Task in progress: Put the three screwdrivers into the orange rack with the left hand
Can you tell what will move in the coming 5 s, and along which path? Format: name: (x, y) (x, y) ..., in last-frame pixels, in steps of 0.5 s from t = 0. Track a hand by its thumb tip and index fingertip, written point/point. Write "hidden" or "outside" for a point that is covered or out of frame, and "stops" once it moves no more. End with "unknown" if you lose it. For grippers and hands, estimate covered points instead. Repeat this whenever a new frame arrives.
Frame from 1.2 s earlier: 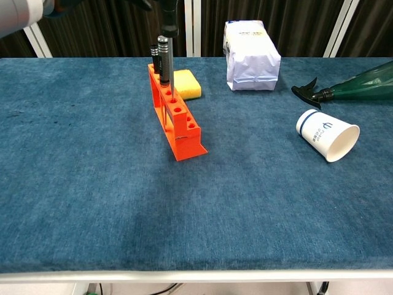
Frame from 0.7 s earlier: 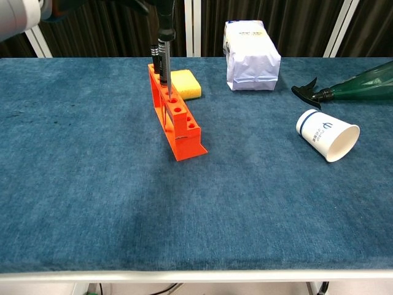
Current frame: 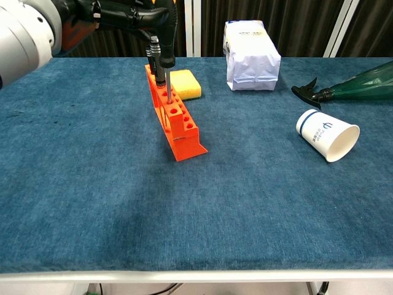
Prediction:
black and yellow screwdriver: (167, 50) (168, 57) (168, 60) (168, 65) (170, 73) (172, 85) (174, 95) stops
orange rack: (173, 116) (173, 117) (174, 117) (175, 119) (177, 122) stops
larger black and silver screwdriver: (160, 76) (160, 77) (160, 78) (162, 79) (165, 81) (167, 82) stops
smaller black and silver screwdriver: (153, 69) (153, 69) (154, 70) (155, 71) (159, 73) (161, 74) stops
black and white robot hand: (167, 13)/(170, 4) (168, 21)/(171, 11) (168, 25)/(171, 15) (168, 31)/(171, 20) (169, 40)/(172, 30) (171, 54)/(173, 43) (173, 67)/(174, 53) (174, 72)/(175, 56) (173, 75)/(178, 51) (159, 65)/(168, 39) (99, 25)/(107, 13)

